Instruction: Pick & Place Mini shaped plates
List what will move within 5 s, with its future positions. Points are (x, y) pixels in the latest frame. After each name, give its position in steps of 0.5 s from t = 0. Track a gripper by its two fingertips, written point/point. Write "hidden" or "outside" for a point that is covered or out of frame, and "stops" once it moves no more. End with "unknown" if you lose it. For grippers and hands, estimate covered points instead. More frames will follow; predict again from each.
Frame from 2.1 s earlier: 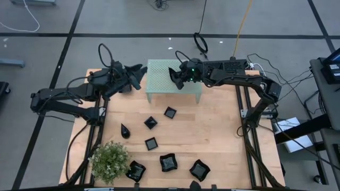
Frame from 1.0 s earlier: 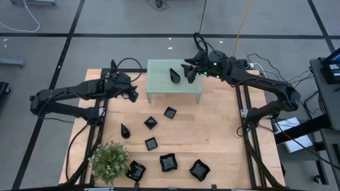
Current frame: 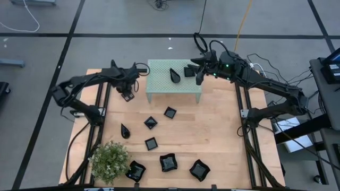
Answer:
black wavy square bowl: (124, 86) (124, 86) hidden hidden hidden (152, 78) (156, 77) stops
robot's left gripper: (121, 88)/(125, 94) (122, 91)/(125, 96) (122, 93)/(122, 93) (119, 90)/(119, 90) (144, 79)/(144, 79) (158, 83)/(158, 83) (158, 83)/(158, 84) (162, 83)/(164, 87) (134, 115)/(136, 120) (120, 128)/(124, 131) (120, 133)/(125, 134)
robot's right gripper: (188, 64)/(191, 60) (188, 65)/(191, 61) (189, 65)/(191, 61) (189, 66)/(191, 61) (189, 65)/(192, 61) (189, 67)/(192, 63) (190, 68)/(192, 64) (190, 69)/(193, 65) (190, 69)/(193, 65) (191, 71)/(193, 66) (192, 72)/(194, 67)

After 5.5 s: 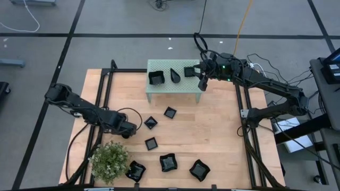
black teardrop dish: (125, 131) (133, 125) (146, 108) (157, 90) (160, 85) (160, 85) (161, 85) (161, 84) (163, 83) (168, 78) (175, 70)
robot's left gripper: (122, 133)/(127, 134) (130, 130)/(130, 130) (146, 109)/(146, 109) (158, 85)/(158, 85) (159, 83)/(159, 83) (159, 83)/(159, 84) (159, 83)/(159, 84) (159, 83)/(159, 84) (159, 83)/(160, 83) stops
robot's right gripper: (192, 72)/(194, 67) (192, 72)/(194, 67) (189, 76)/(191, 71) (176, 88)/(178, 81) (166, 89)/(167, 82) (165, 83)/(167, 77) (163, 85)/(165, 79) (164, 82)/(164, 81) (165, 82)/(165, 81) (169, 75)/(169, 75) (179, 69)/(179, 69)

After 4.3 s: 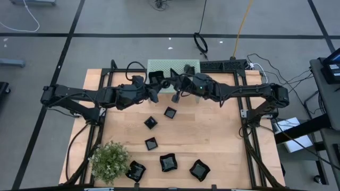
black teardrop dish: (164, 83) (174, 72) (176, 68) (176, 71) (175, 74) stops
robot's left gripper: (159, 83)/(163, 84) (158, 82)/(163, 84) (152, 75)/(156, 77) (136, 62)/(140, 65) (131, 60)/(135, 63) (132, 62)/(137, 65) (145, 96)/(151, 100) (144, 114)/(149, 119) (144, 118)/(149, 123) (150, 122)/(150, 123) (156, 113)/(156, 113)
robot's right gripper: (166, 78)/(166, 78) (177, 69)/(177, 69) (179, 68)/(179, 68) (179, 71)/(179, 71) (178, 73)/(178, 73) (177, 72)/(180, 69) (181, 68)/(184, 65) (190, 70)/(193, 66) (192, 73)/(195, 69) (192, 74)/(195, 70) (190, 77)/(193, 73)

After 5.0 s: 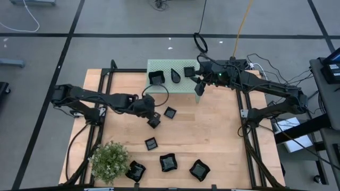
small black square dish: (155, 118) (153, 121) (154, 120) (161, 115) (169, 108) (171, 105) (172, 105) (172, 104) (174, 103) (187, 84) (190, 70)
robot's left gripper: (156, 113)/(156, 113) (149, 118)/(152, 120) (150, 121)/(152, 122) (157, 116)/(158, 116) (166, 107)/(166, 107) (167, 105)/(168, 105) (169, 104)/(169, 104) (169, 103)/(169, 104) (170, 102)/(172, 103) (172, 100)/(176, 102) (173, 98)/(176, 99)
robot's right gripper: (190, 77)/(193, 73) (190, 81)/(192, 77) (190, 81)/(192, 77) (189, 82)/(192, 78) (179, 91)/(181, 87) (171, 101)/(172, 95) (171, 101)/(172, 96) (172, 99)/(172, 99) (172, 99)/(172, 99) (186, 84)/(186, 84) (195, 66)/(195, 66)

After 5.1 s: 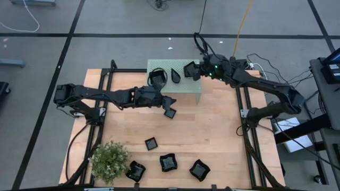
robot's left gripper: (173, 98)/(177, 99) (169, 89)/(172, 91) (156, 73)/(158, 76) (152, 70)/(155, 73) (152, 70)/(155, 74) (152, 69)/(154, 73) (153, 73)/(155, 76) (149, 103)/(152, 106) (146, 129)/(149, 134) (147, 136)/(150, 141) (150, 139)/(150, 139)
robot's right gripper: (194, 66)/(194, 66) (193, 65)/(193, 65) (193, 66)/(193, 66) (193, 66)/(193, 66) (193, 67)/(193, 67) (193, 67)/(194, 67) (191, 65)/(195, 65) (196, 63)/(199, 61) (201, 66)/(204, 63) (202, 69)/(204, 67) (202, 70)/(204, 68)

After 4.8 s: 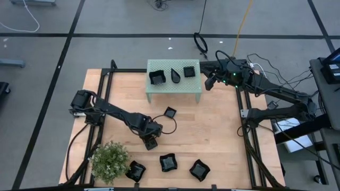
small black square dish: (151, 144) (158, 128) (172, 95) (175, 92) (177, 90) (178, 88) (181, 84) (189, 70) (190, 66) (188, 68) (188, 69)
robot's left gripper: (149, 139)/(149, 140) (156, 125)/(156, 125) (169, 93)/(169, 93) (173, 88)/(173, 88) (173, 88)/(173, 88) (173, 88)/(173, 88) (172, 86)/(175, 88) (172, 83)/(176, 87) (169, 74)/(173, 78) (158, 62)/(162, 65) (152, 58)/(156, 62)
robot's right gripper: (202, 70)/(204, 68) (202, 70)/(204, 67) (183, 84)/(184, 80) (175, 89)/(176, 82) (174, 84)/(176, 79) (176, 82)/(176, 82) (177, 83)/(177, 83) (191, 64)/(191, 64) stops

